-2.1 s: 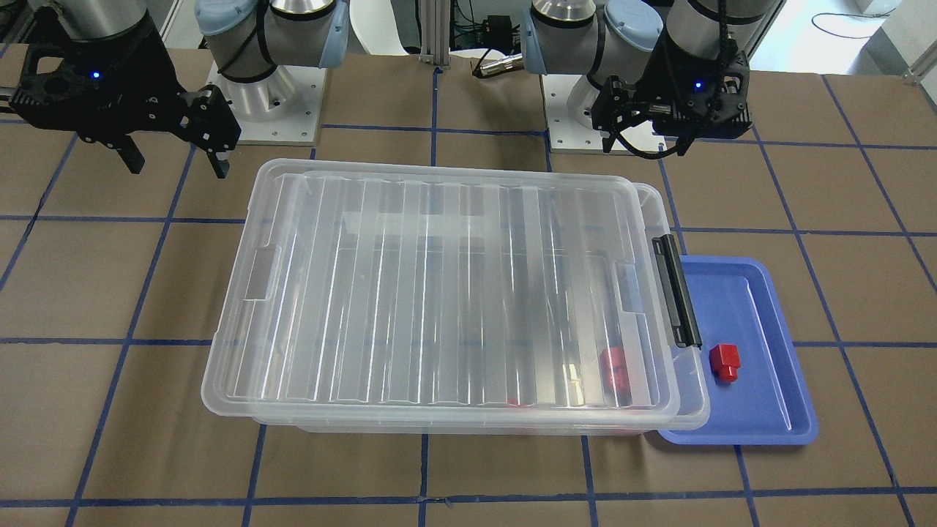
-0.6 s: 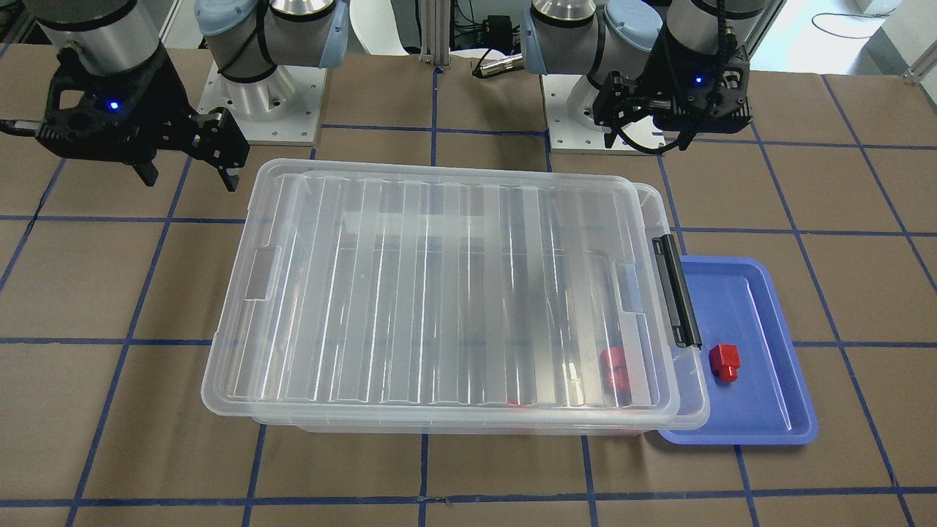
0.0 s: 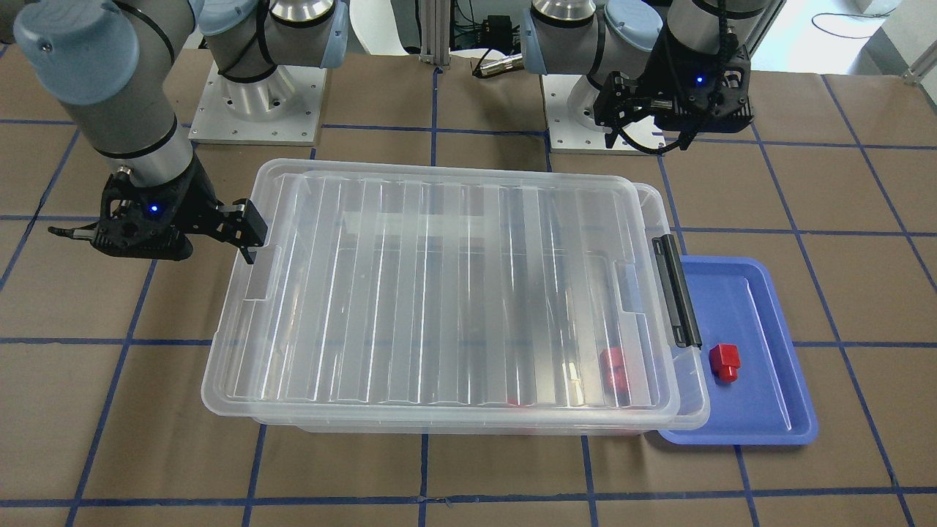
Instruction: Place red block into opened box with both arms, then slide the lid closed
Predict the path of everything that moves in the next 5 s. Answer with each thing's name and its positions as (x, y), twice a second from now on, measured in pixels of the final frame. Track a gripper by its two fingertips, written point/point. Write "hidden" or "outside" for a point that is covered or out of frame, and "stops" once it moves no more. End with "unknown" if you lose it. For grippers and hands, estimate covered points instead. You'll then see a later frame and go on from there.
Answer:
clear plastic lid: (444, 293) (444, 293) (444, 293) (440, 293) (430, 292) (388, 290) (347, 287) (311, 284) (293, 282) (287, 281) (284, 281)
robot's left gripper: (678, 146)/(611, 144) (679, 146)/(613, 144) (690, 145)/(622, 144) (687, 146)/(619, 145) (687, 163)/(620, 162) (712, 189)/(645, 190) (759, 254)/(693, 256) (780, 294)/(720, 293) (802, 324)/(742, 322) (784, 346)/(729, 342) (772, 356)/(722, 353)
robot's right gripper: (249, 256)/(182, 252) (257, 269)/(192, 268) (258, 274)/(194, 273) (256, 278)/(192, 279) (236, 279)/(170, 283) (191, 279)/(123, 285) (153, 275)/(83, 283) (123, 271)/(52, 281) (99, 266)/(26, 278) (90, 262)/(16, 273) (68, 215)/outside

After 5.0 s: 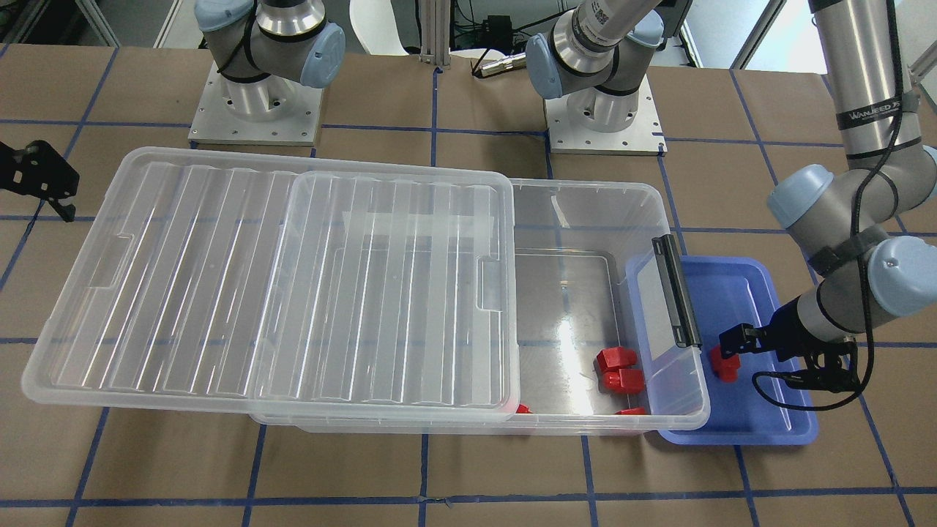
red block: (725, 362) (725, 363) (726, 364) (744, 362) (780, 357) (816, 316) (747, 300) (644, 297) (622, 312) (600, 326) (578, 341)
robot's left gripper: (772, 356)/(722, 353) (762, 360)/(714, 357) (752, 360)/(708, 358) (739, 360)/(720, 359) (774, 354)/(753, 353) (830, 310)/(806, 309) (758, 288)/(733, 286) (649, 287)/(625, 286) (603, 308)/(582, 307) (591, 319)/(571, 318) (584, 331)/(565, 330)
robot's right gripper: (68, 216)/outside (59, 157)/outside (128, 165)/(42, 161) (220, 188)/(139, 181) stops

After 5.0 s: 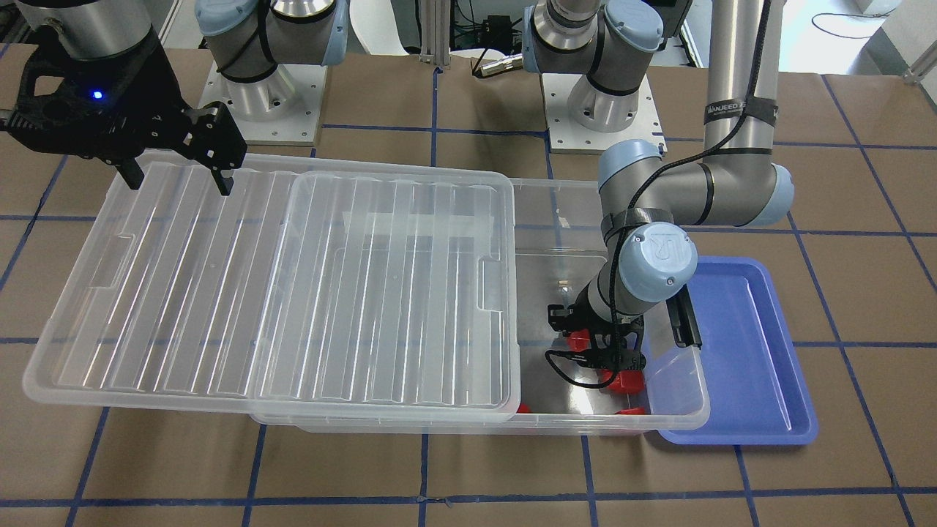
clear plastic lid: (284, 281) (284, 281) (284, 281) (284, 281) (286, 282) (287, 283) (288, 283) (309, 286) (352, 290) (404, 294) (430, 295)
robot's left gripper: (584, 331)/(565, 330) (582, 333)/(562, 332) (608, 329)/(556, 325) (648, 280)/(584, 276) (665, 192)/(597, 187) (668, 166)/(600, 161) (664, 159)/(598, 155) stops
robot's right gripper: (224, 189)/(142, 183) (184, 188)/(100, 183) (64, 169)/outside (7, 172)/outside (38, 236)/outside (70, 247)/(4, 244) (85, 244)/(20, 240) (108, 250)/(43, 247) (144, 259)/(80, 254) (189, 270)/(125, 262) (221, 274)/(156, 267)

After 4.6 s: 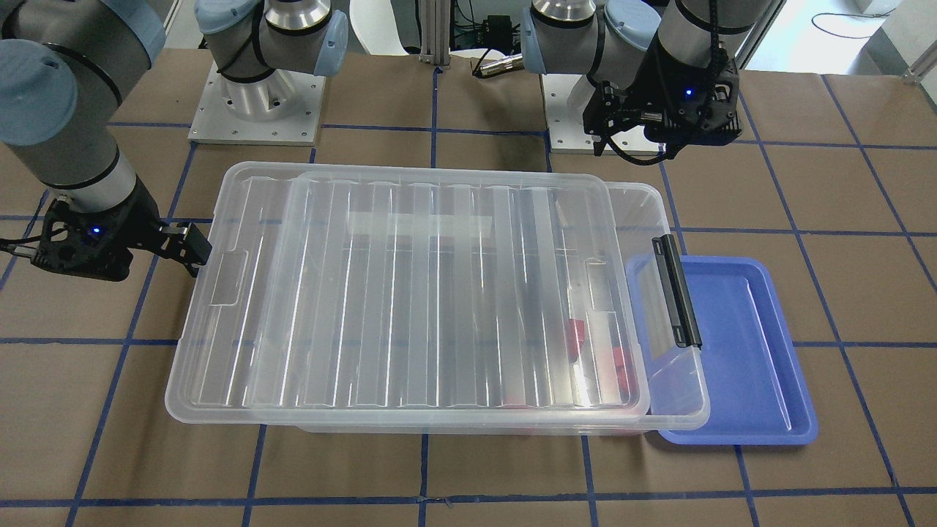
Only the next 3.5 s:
clear plastic lid: (411, 294) (434, 295) (456, 295) (467, 296) stops
robot's right gripper: (195, 271)/(131, 262) (224, 274)/(159, 267) (239, 273)/(173, 268) (243, 274)/(177, 271) (215, 253)/(141, 248) (211, 175)/(130, 168) (247, 166)/(169, 157) (253, 167)/(175, 159)

